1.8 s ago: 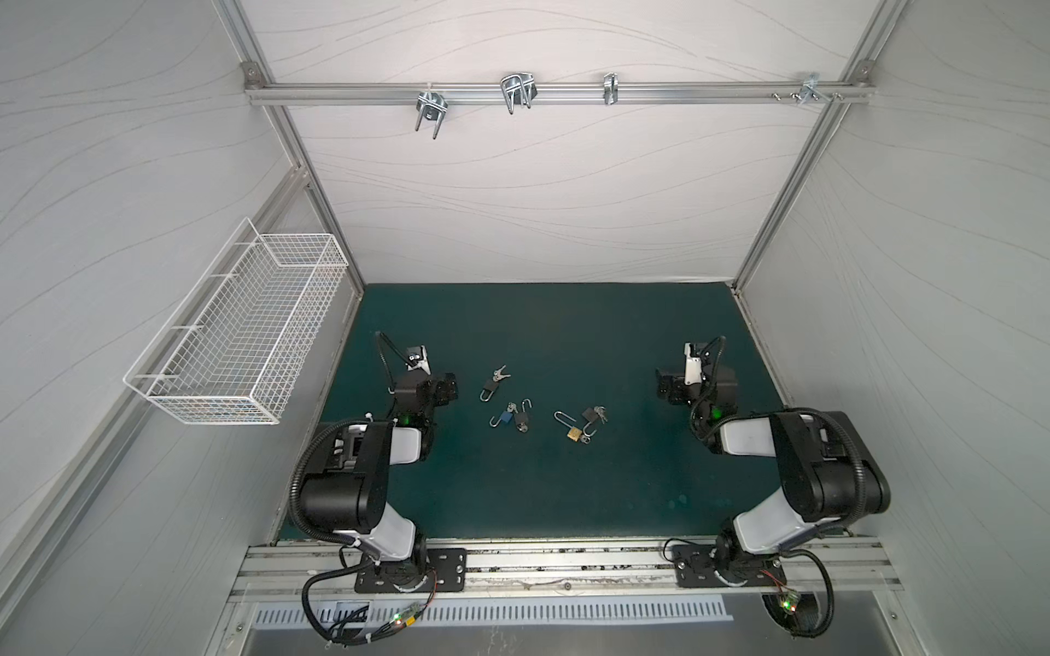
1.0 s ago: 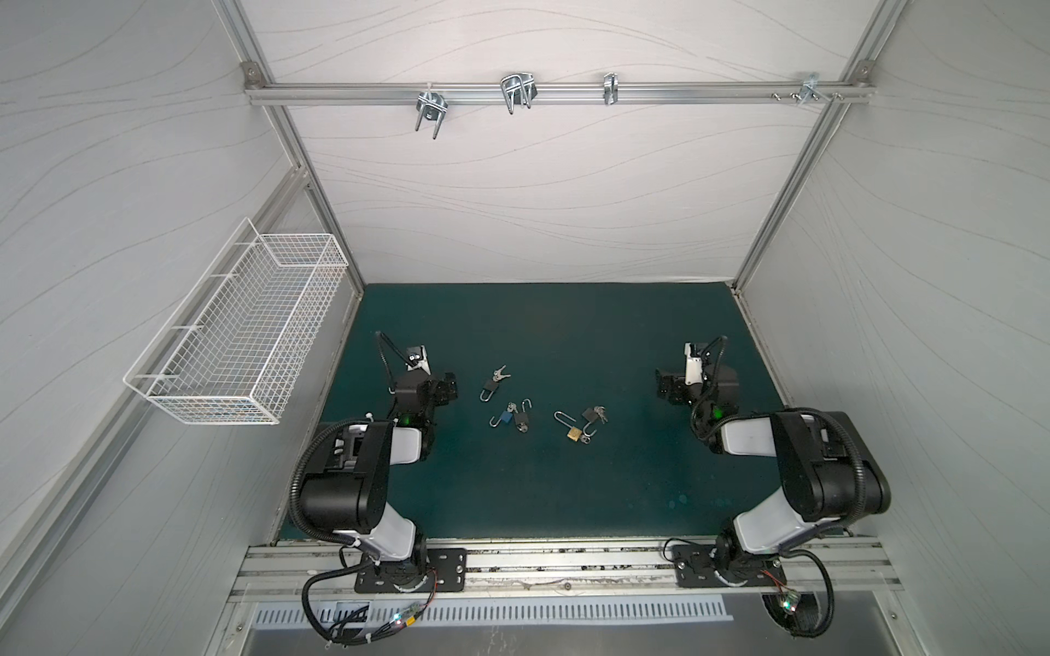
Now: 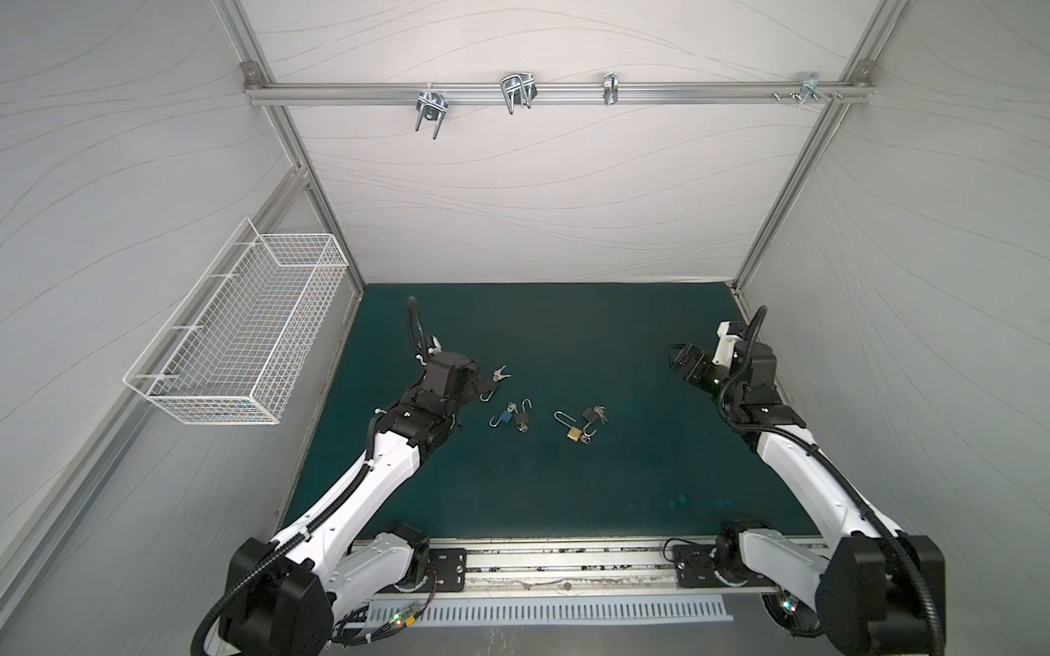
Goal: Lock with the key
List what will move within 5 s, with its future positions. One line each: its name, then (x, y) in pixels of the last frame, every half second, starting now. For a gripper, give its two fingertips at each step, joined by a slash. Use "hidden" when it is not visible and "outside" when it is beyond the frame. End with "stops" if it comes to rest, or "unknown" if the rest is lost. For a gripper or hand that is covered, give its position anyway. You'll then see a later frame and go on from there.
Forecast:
brass long-shackle padlock: (569, 426) (569, 426) (569, 426) hidden hidden hidden (566, 426) (579, 398) (581, 388) (568, 405) (566, 405)
left gripper: (494, 390)/(491, 380) (505, 406)/(501, 397) (513, 418)/(508, 410) (509, 419)/(505, 411) (506, 420)/(501, 412) (504, 421)/(499, 413) (500, 404)/(496, 395) (516, 380)/(513, 373) (541, 378)/(540, 369) (563, 395)/(561, 383) (565, 387)/(563, 382)
right gripper: (671, 361)/(674, 348) (617, 407)/(623, 393) (574, 444)/(582, 430) (571, 442)/(581, 430) (568, 440)/(579, 431) (568, 438)/(578, 431) (569, 437)/(579, 429) (581, 414)/(590, 406) (585, 407)/(592, 397) (575, 425)/(580, 412) (575, 426)/(579, 411)

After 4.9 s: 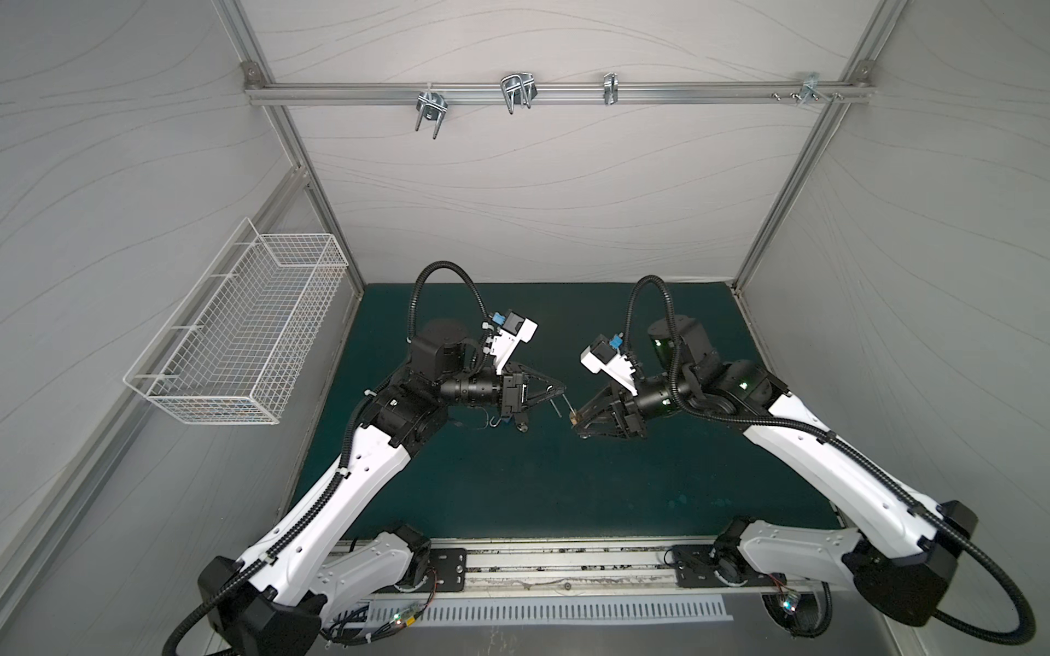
brass long-shackle padlock: (566, 408) (565, 380) (563, 350) (559, 333) (557, 331) stops
small silver key: hidden hidden (583, 365) hidden hidden hidden hidden (579, 353) (576, 350) stops
left gripper: (566, 390)/(564, 385) (558, 364)/(556, 358) (548, 336)/(546, 329) (541, 320)/(539, 314) (539, 317)/(537, 312) (538, 318)/(536, 312) (539, 321)/(538, 314) (537, 320)/(535, 315) stops
right gripper: (574, 428)/(577, 415) (581, 409)/(589, 382) (578, 381)/(591, 346) (562, 349)/(573, 328) (558, 342)/(565, 330) stops

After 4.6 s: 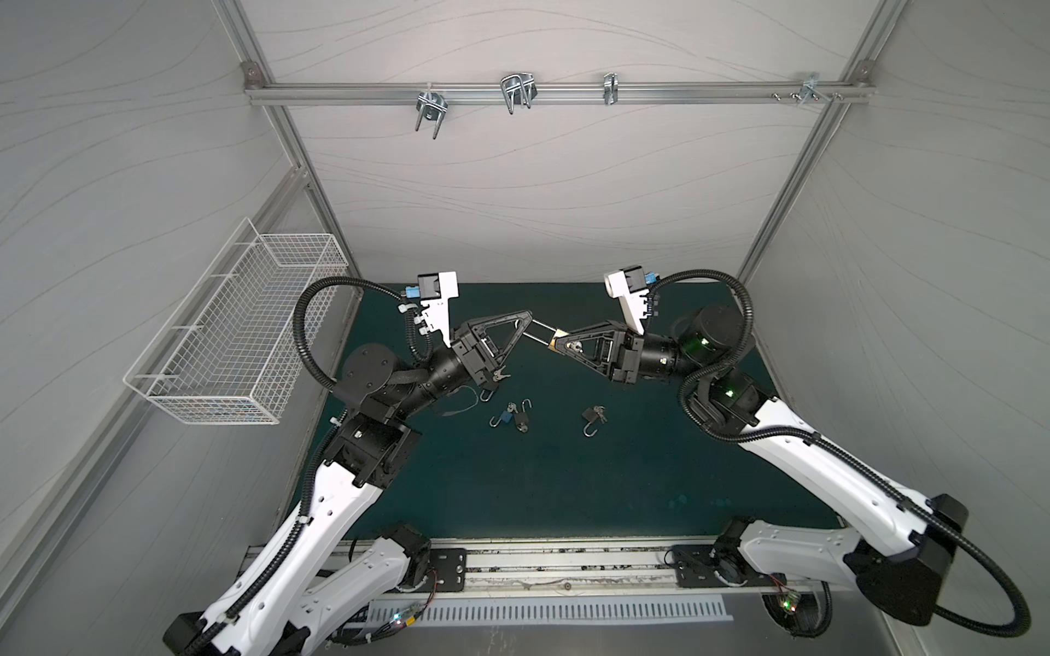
brass long-shackle padlock: (546, 336) (550, 332) (554, 327) (558, 323) (567, 316) (573, 326) (577, 348) (578, 361) (579, 372) stops
small silver key: (574, 348) (578, 344) (581, 340) (584, 336) (596, 329) (596, 344) (589, 374) hidden hidden hidden hidden
left gripper: (532, 317)/(530, 312) (536, 312)/(534, 307) (541, 308)/(539, 303) (546, 303)/(543, 298) (553, 298)/(549, 291) (565, 303)/(561, 297) (579, 317)/(576, 310) (581, 332)/(579, 326) (580, 348)/(578, 342) (576, 356)/(575, 350) (570, 353)/(568, 346)
right gripper: (550, 348)/(556, 338) (552, 343)/(559, 333) (555, 339)/(563, 328) (558, 335)/(566, 323) (566, 328)/(575, 313) (568, 339)/(575, 324) (566, 364)/(569, 349) (569, 377)/(571, 363) (572, 387)/(576, 374) (576, 392)/(581, 377) (581, 388)/(587, 370)

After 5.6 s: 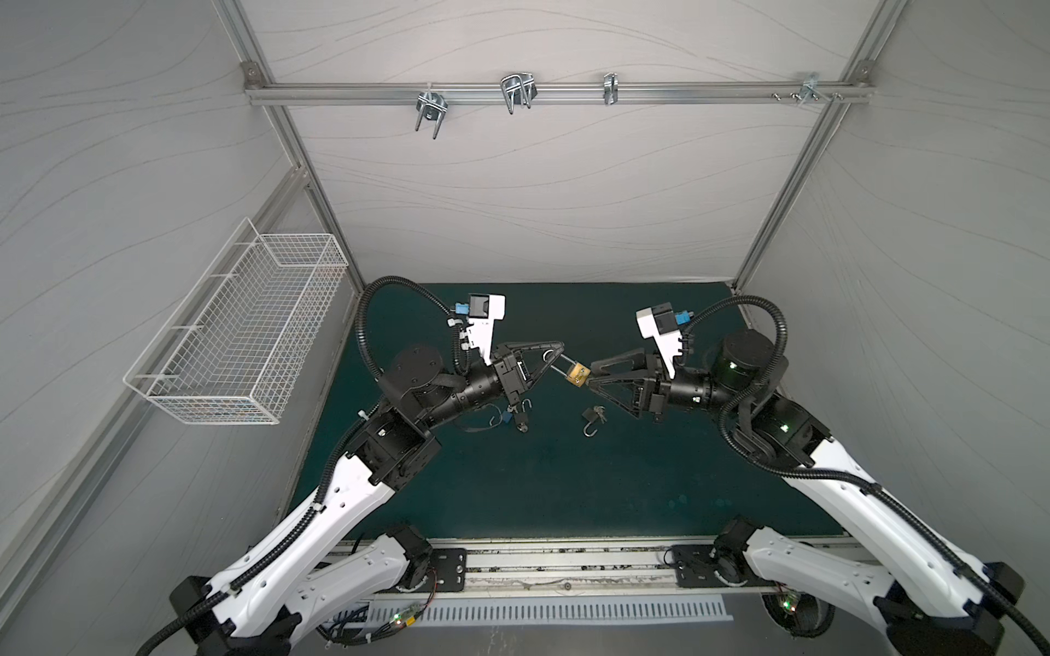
brass long-shackle padlock: (568, 367) (568, 367) (568, 367) (568, 372) (569, 365) (555, 341) (556, 382) (559, 397) (556, 401) (557, 386) (565, 373)
small silver key: (589, 385) (591, 384) (589, 385) (587, 389) (589, 381) (598, 380) (649, 394) (660, 405) (656, 415) stops
left gripper: (563, 349)/(561, 343) (563, 349)/(561, 343) (563, 349)/(561, 343) (563, 353)/(561, 348) (566, 343)/(564, 337) (549, 318)/(548, 312) (553, 367)/(551, 362) (559, 379)/(558, 374) (557, 385)/(556, 380) (555, 369)/(553, 364) (557, 353)/(555, 348)
right gripper: (586, 382)/(592, 364) (586, 387)/(589, 377) (586, 387)/(589, 380) (582, 390)/(586, 384) (585, 386)/(589, 379) (600, 390)/(603, 383) (651, 401)/(654, 394) (660, 408)/(663, 403) (651, 416)/(655, 408) (626, 413)/(619, 395) (584, 416)/(576, 390)

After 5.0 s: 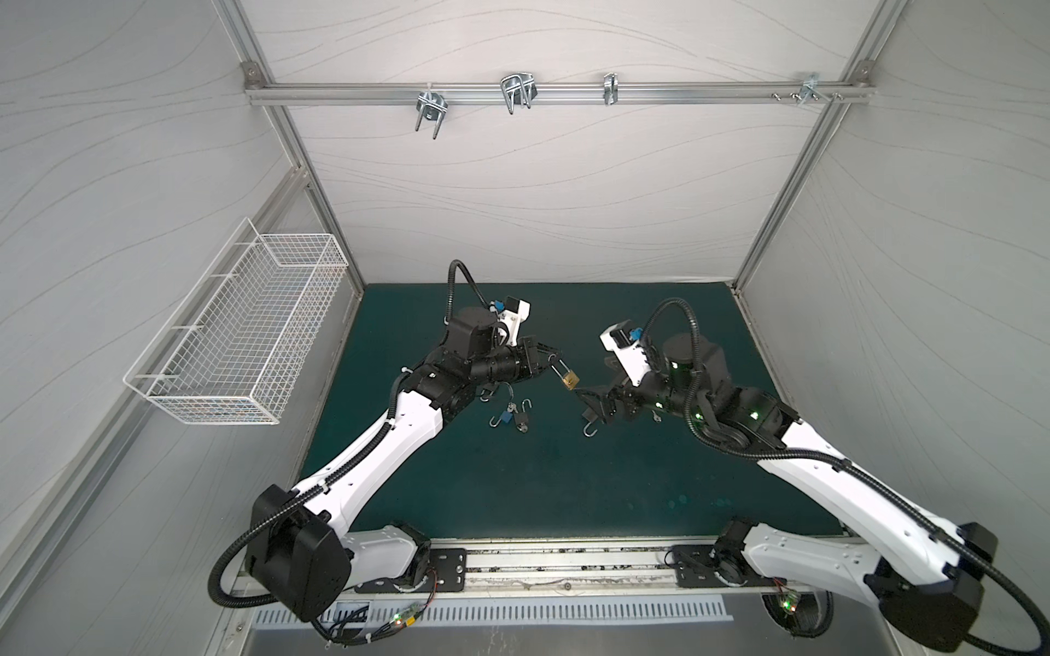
brass long-shackle padlock: (564, 372) (573, 377) (582, 380) (614, 377) hidden (655, 379) (655, 379) (655, 379) hidden hidden hidden
left gripper: (556, 353)/(555, 348) (566, 358)/(563, 353) (577, 360)/(574, 354) (578, 331)/(577, 325) (566, 255)/(565, 248) (558, 231)/(556, 224) (552, 225)/(550, 218) (545, 225)/(544, 218) (537, 225)/(535, 217) (511, 219)/(508, 211) (485, 226)/(481, 218)
right gripper: (584, 417)/(576, 390) (581, 403)/(584, 386) (582, 393)/(592, 383) (612, 390)/(622, 381) (646, 394)/(659, 390) (646, 390)/(661, 388) (646, 387)/(663, 385) (640, 385)/(661, 384) (617, 398)/(610, 381) (594, 425)/(584, 413) (593, 425)/(580, 413)

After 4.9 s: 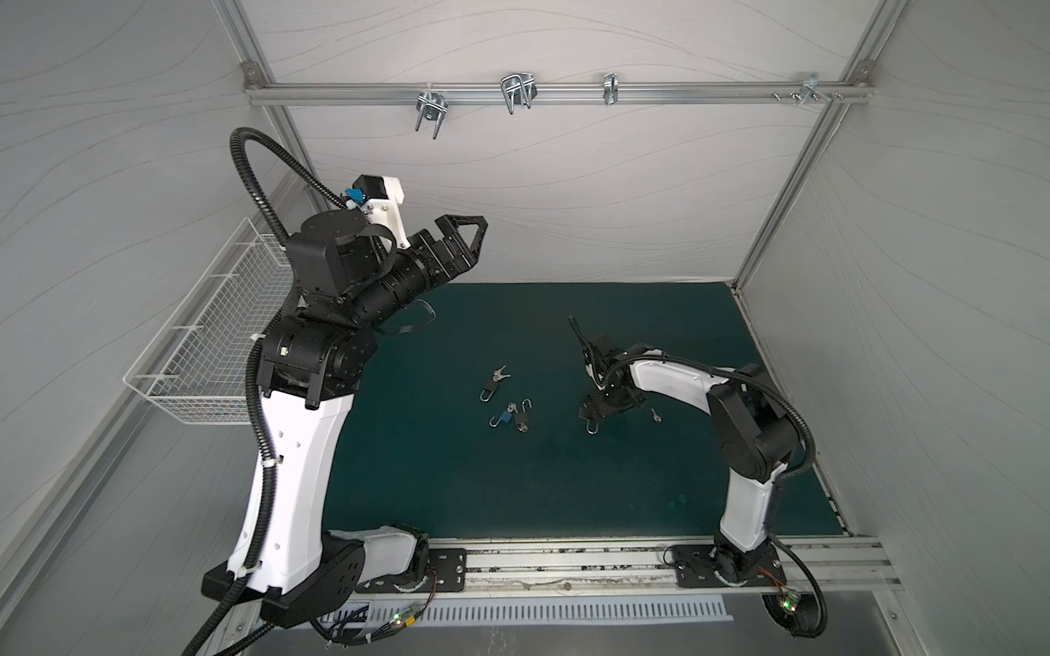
black padlock with keys: (592, 420) (591, 418) (578, 424) (577, 422) (577, 421) (575, 421) (579, 414) (583, 400) (580, 394) stops
left gripper: (486, 226)/(482, 218) (477, 223)/(474, 215) (470, 217)/(466, 210) (469, 253)/(466, 245) (477, 299)/(475, 292) (476, 326)/(473, 317) (485, 342)/(480, 333) (525, 353)/(520, 345) (565, 364)/(561, 357) (573, 370)/(570, 364) (573, 374)/(571, 367)
right gripper: (594, 425)/(581, 413) (591, 426)/(577, 412) (580, 431)/(568, 418) (582, 428)/(574, 417) (582, 428)/(574, 417) (580, 428)/(574, 417) (584, 420)/(583, 410) (588, 408)/(592, 398) (583, 402)/(588, 392) stops

